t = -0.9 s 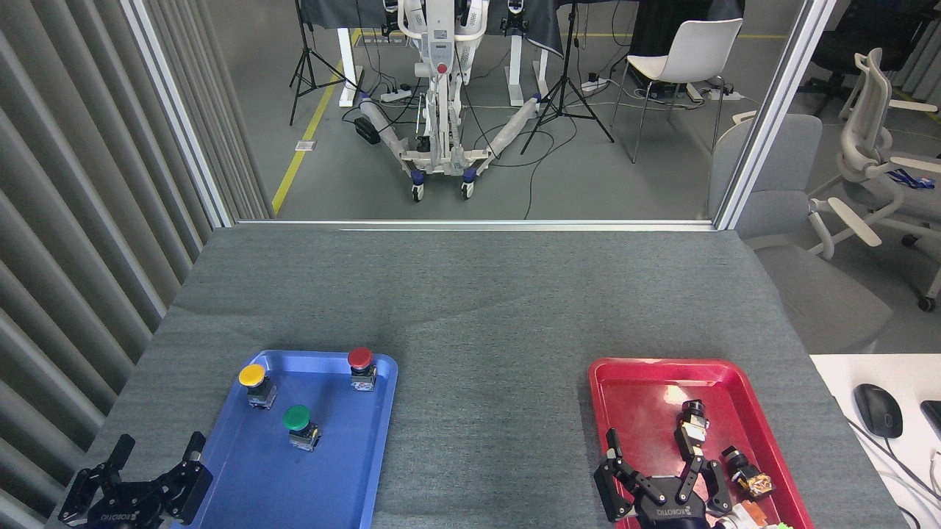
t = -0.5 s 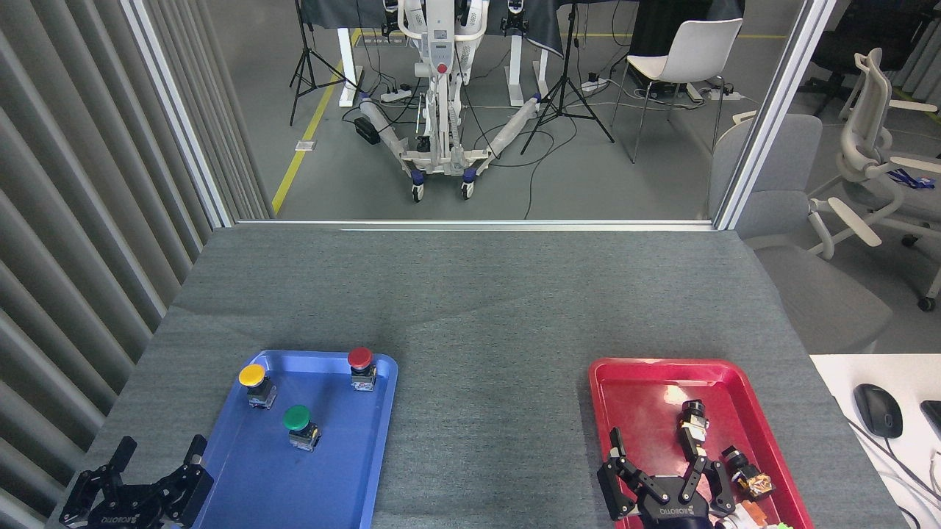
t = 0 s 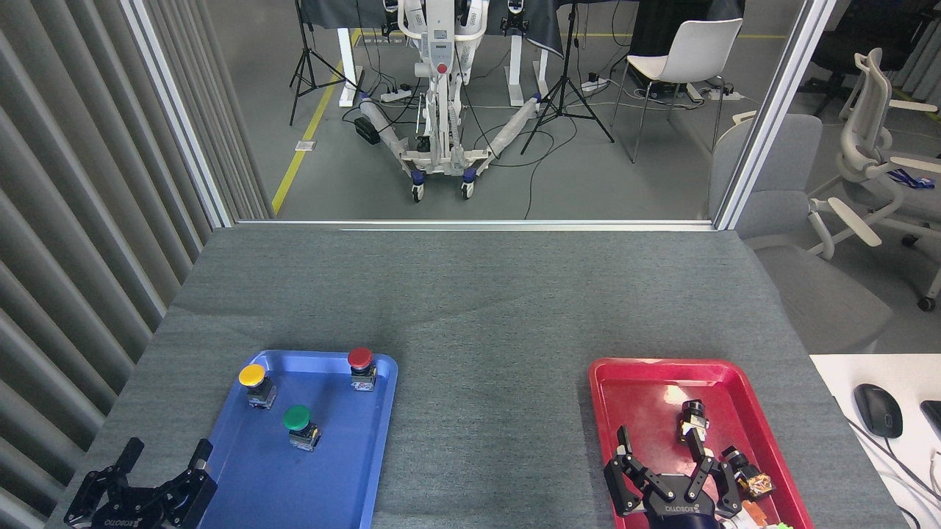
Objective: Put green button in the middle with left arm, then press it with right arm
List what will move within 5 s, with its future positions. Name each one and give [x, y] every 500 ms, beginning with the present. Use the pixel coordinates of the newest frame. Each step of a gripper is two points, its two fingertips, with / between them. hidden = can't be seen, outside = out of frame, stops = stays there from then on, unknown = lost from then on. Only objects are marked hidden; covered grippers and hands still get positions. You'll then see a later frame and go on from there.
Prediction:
green push button: [301, 428] [301, 428] [301, 428] [301, 428] [301, 428] [301, 428] [301, 428] [301, 428] [306, 426] [310, 423] [430, 412]
robot's left gripper: [137, 436]/[201, 436] [147, 433]/[209, 438] [143, 433]/[205, 437] [141, 432]/[203, 436] [140, 432]/[202, 435] [140, 433]/[203, 436] [152, 436]/[212, 440] [244, 440]/[298, 453] [296, 423]/[344, 434] [316, 412]/[318, 413] [432, 393]/[432, 393]
robot's right gripper: [689, 430]/[625, 429] [697, 428]/[633, 426] [705, 426]/[638, 424] [707, 419]/[640, 418] [723, 424]/[653, 424] [734, 428]/[664, 428] [737, 428]/[667, 427] [737, 425]/[666, 424] [742, 423]/[670, 420] [743, 432]/[674, 423] [749, 441]/[682, 431]

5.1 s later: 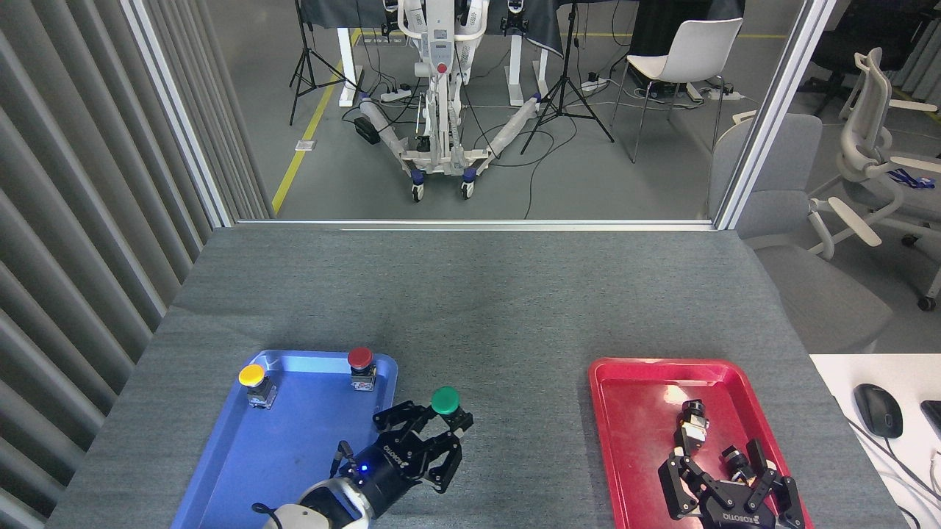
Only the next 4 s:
green push button: [448, 410] [513, 438] [509, 435] [495, 434] stops
robot's left gripper: [464, 401]/[464, 401] [494, 413]/[536, 452] [477, 402]/[519, 446] [242, 387]/[301, 408] [175, 411]/[235, 413] [177, 397]/[236, 398] [173, 375]/[234, 377] [169, 363]/[230, 364] [173, 376]/[233, 379]
robot's right gripper: [749, 441]/[682, 432] [750, 439]/[682, 430] [738, 437]/[671, 431] [667, 413]/[656, 413] [535, 404]/[535, 404] [497, 418]/[497, 418] [493, 424]/[493, 424] [531, 377]/[477, 392] [673, 423]/[606, 421]

